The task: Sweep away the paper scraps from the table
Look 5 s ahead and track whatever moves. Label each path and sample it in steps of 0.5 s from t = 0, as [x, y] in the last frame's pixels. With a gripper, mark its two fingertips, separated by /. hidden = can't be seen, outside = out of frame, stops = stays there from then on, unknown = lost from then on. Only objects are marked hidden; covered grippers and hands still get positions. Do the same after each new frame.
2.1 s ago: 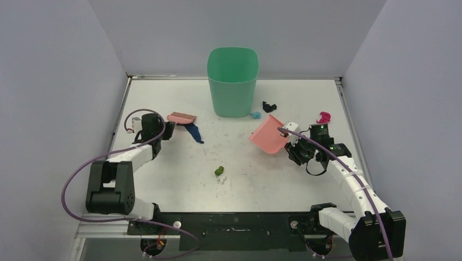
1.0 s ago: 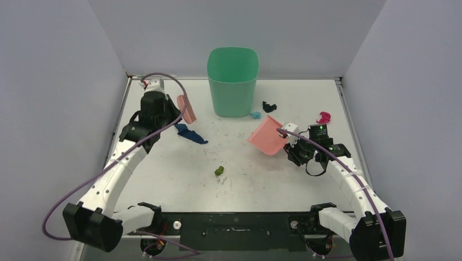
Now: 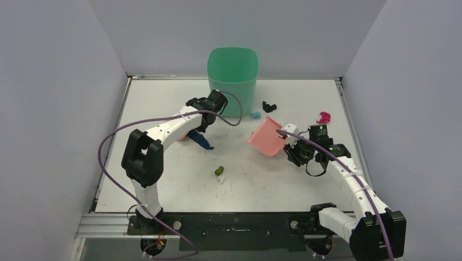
pink hand brush: [187, 133] [195, 151] [194, 148] [200, 144] [220, 143] [220, 137] [207, 140] [203, 158] [218, 163] [224, 153] [218, 137]
pink dustpan: [271, 138] [258, 151] [258, 161] [252, 168] [245, 167] [247, 165] [250, 169] [250, 178] [245, 179] [244, 164] [245, 157]
dark blue paper scrap: [200, 139] [217, 151] [222, 153] [226, 152] [237, 156] [240, 161] [241, 168] [244, 177] [245, 177] [246, 165] [247, 159]
green paper scrap: [219, 171] [219, 171] [219, 171] [219, 171] [219, 171] [219, 171] [219, 171] [222, 170] [231, 167] [238, 157] [238, 151]
white paper scrap: [222, 180] [222, 180] [222, 180] [222, 180] [222, 180] [222, 180] [222, 180] [224, 179] [229, 177] [237, 168] [237, 161]
robot's left gripper: [192, 127]/[193, 127] [200, 148]/[200, 149] [187, 139]/[188, 139] [196, 142]/[196, 142] [217, 142]/[217, 143] [215, 136]/[215, 136] [197, 138]/[198, 138] [193, 155]/[194, 155] [213, 158]/[213, 158] [219, 148]/[219, 149] [212, 134]/[213, 134]
robot's right gripper: [289, 158]/[291, 155] [281, 166]/[283, 161] [284, 173]/[285, 169] [276, 171]/[277, 167] [268, 169]/[269, 165] [273, 172]/[274, 168] [278, 175]/[278, 170] [279, 183]/[279, 179] [271, 184]/[272, 180] [271, 172]/[272, 168] [271, 172]/[272, 168]

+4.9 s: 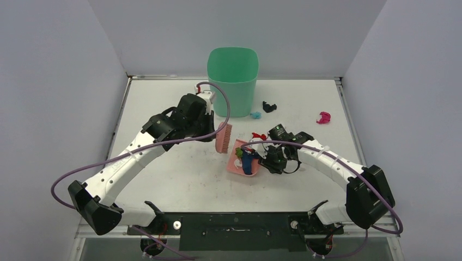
pink hand brush: [221, 137] [198, 139] [186, 136] [183, 132] [185, 131] [191, 133] stops
pink dustpan: [245, 159] [242, 143] [236, 127] [232, 116] [242, 62] [257, 34] [254, 25] [252, 39] [241, 52] [239, 47] [239, 60]
dark blue paper scrap: [247, 161] [244, 145] [239, 129] [235, 118] [248, 64] [259, 44] [242, 40] [232, 63] hidden hidden hidden
green paper scrap: [239, 153] [235, 138] [229, 128] [224, 121] [234, 65] [249, 43] [240, 50] hidden hidden hidden hidden
white paper scrap: [238, 163] [234, 150] [230, 138] [227, 129] [234, 74] [251, 50] hidden hidden hidden hidden hidden
robot's left gripper: [214, 135]/[215, 135] [187, 141]/[188, 141] [180, 139]/[181, 139] [178, 138]/[179, 138] [179, 137]/[180, 137] [185, 139]/[185, 140] stops
robot's right gripper: [271, 172]/[272, 168] [268, 159]/[269, 155] [265, 144]/[266, 139] [260, 130]/[260, 126] [261, 90]/[264, 86] [271, 65]/[276, 62] [267, 53]/[271, 49] [271, 58]/[273, 53] [265, 60]/[264, 55] [263, 58]/[264, 53] [266, 70]/[268, 64]

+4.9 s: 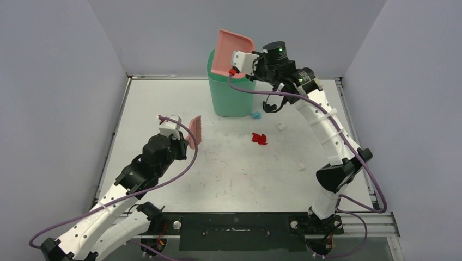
pink hand brush: [193, 134] [194, 137] [195, 138] [196, 139] [196, 140] [196, 141] [209, 138] [246, 124] [264, 107] [266, 109] [252, 125]
pink dustpan: [235, 56] [262, 95] [263, 150] [259, 160] [256, 163] [256, 163] [270, 137] [305, 119] [315, 121] [313, 127] [311, 128]
robot's left gripper: [186, 141]/[187, 141] [189, 142]/[189, 142] [189, 143]/[190, 143] [189, 143]/[190, 143] [190, 144]/[191, 144] [191, 145]/[191, 145] [198, 144]/[199, 144] [243, 134]/[244, 134] [265, 110]/[266, 110] [264, 112]/[264, 112] [248, 132]/[248, 132]
robot's right gripper: [264, 68]/[266, 62] [288, 107]/[289, 102] [291, 173]/[292, 169] [279, 177]/[280, 173] [278, 178]/[281, 169] [278, 175]/[280, 169] [287, 157]/[289, 153] [322, 145]/[327, 142] [326, 148]/[331, 146] [326, 154]/[331, 152] [326, 155]/[331, 152]

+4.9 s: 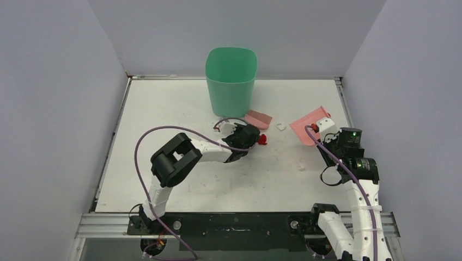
pink hand brush: [256, 121] [234, 140] [238, 136] [294, 161] [292, 166] [240, 144] [212, 138] [188, 138] [202, 141] [226, 146] [235, 141]
pink dustpan: [312, 128] [309, 128] [318, 123] [326, 121] [326, 123] [319, 130] [300, 141] [273, 162] [258, 166] [248, 165] [256, 155]
red paper scrap: [259, 138] [258, 141] [259, 141] hidden hidden [225, 143] [218, 143] [217, 143] [225, 142] [241, 139] [250, 133]
black paper scrap: hidden hidden hidden [221, 149] hidden [222, 150] [213, 151] [211, 151] [219, 154] [235, 165] [259, 160]
light blue paper scrap: hidden hidden hidden [206, 148] [206, 148] [206, 148] [201, 146] [201, 145] [213, 146] [237, 154] [261, 149]
small white paper scrap: [302, 167] [302, 167] [302, 167] hidden hidden hidden [215, 158] [215, 158] hidden hidden hidden
robot's left gripper: [252, 128]/[253, 127] [229, 148]/[229, 147] [225, 144]/[226, 143] [285, 159]/[285, 159] [287, 168]/[288, 168] [231, 140]/[231, 140] [206, 140]/[207, 140] [186, 130]/[187, 130] [199, 138]/[199, 138] [223, 144]/[224, 144] [228, 138]/[229, 138]
robot's right gripper: [326, 154]/[331, 152] [323, 154]/[327, 152] [328, 152]/[333, 150] [334, 150]/[340, 149] [335, 151]/[340, 150] [330, 158]/[335, 156] [320, 163]/[323, 160] [297, 174]/[298, 170] [285, 176]/[286, 172] [273, 175]/[274, 171] [281, 169]/[282, 165]

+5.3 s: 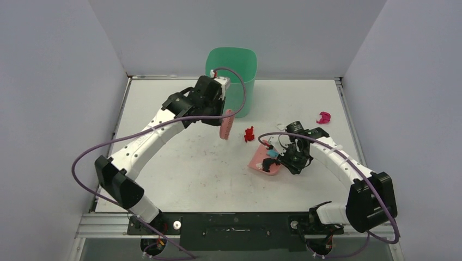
pink hand brush: [225, 123] [239, 127] [259, 125] [269, 122] [253, 132] [227, 145] [214, 153] [209, 148] stops
pink dustpan: [268, 160] [286, 149] [292, 140] [288, 140] [289, 135] [288, 119] [277, 86] [268, 67] [262, 48] [258, 35] [255, 36]
red paper scrap: [249, 134] [253, 135] [269, 131] [283, 130] [284, 126] [284, 110] [272, 80] [262, 61] [250, 49] [241, 43] hidden
black paper scrap: [270, 164] [287, 152] [292, 143] [289, 143] [293, 140] [293, 126] [281, 95] [273, 77] hidden hidden hidden
light blue paper scrap: [272, 153] [291, 142] [297, 133] [294, 133] [298, 130] [299, 115] [289, 85] hidden hidden [266, 35] hidden
curled white paper scrap: [281, 126] [281, 126] [279, 132] [281, 142] [285, 141] [285, 127] [273, 98] [265, 79] hidden hidden hidden
small white paper scrap: [259, 166] [276, 152] [286, 143] hidden hidden hidden hidden hidden hidden hidden hidden
robot's left gripper: [220, 121]/[221, 121] [232, 124]/[233, 125] [256, 118]/[257, 118] [264, 118]/[265, 118] [251, 115]/[251, 115] [218, 145]/[219, 146] [208, 149]/[209, 150] [202, 145]/[203, 146] stops
robot's right gripper: [293, 173]/[295, 169] [319, 169]/[322, 166] [311, 155]/[314, 153] [307, 157]/[309, 155] [308, 159]/[311, 156] [311, 141]/[314, 138] [299, 110]/[302, 106] [291, 92]/[295, 89] [284, 80]/[288, 76] [275, 55]/[278, 51] [279, 50]/[279, 46]

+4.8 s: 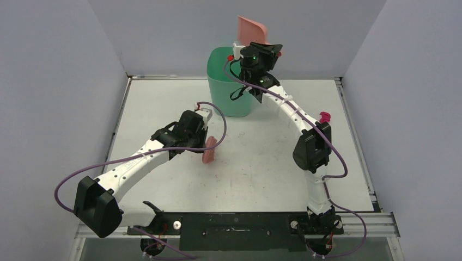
pink hand brush: [208, 149] [208, 149] [208, 149] [215, 149] [249, 146] [298, 123] [324, 114] [306, 125] [265, 145] [228, 140] [214, 143]
pink dustpan: [255, 35] [256, 36] [260, 33] [285, 55] [322, 103] [348, 100] [355, 97] [352, 99] [337, 101] [305, 135] [290, 166]
magenta paper scrap: [323, 118] [323, 118] [323, 118] [323, 118] hidden [323, 118] [323, 118] [314, 121] [277, 138] [255, 152] [253, 154]
robot's left gripper: [203, 147]/[204, 147] [204, 147]/[204, 147] [204, 147]/[204, 147] [207, 148]/[208, 148] [234, 143]/[234, 144] [289, 121]/[290, 120] [315, 114]/[315, 114] [302, 126]/[302, 125] [256, 146]/[256, 146] [218, 148]/[218, 148] [205, 144]/[206, 144]
robot's right gripper: [278, 50]/[279, 46] [285, 49]/[285, 45] [288, 41]/[290, 36] [297, 86]/[301, 82] [324, 135]/[329, 134] [335, 131]/[341, 131] [340, 129]/[346, 129] [340, 130]/[346, 130] [334, 131]/[340, 131] [321, 157]/[325, 154] [317, 182]/[318, 178]

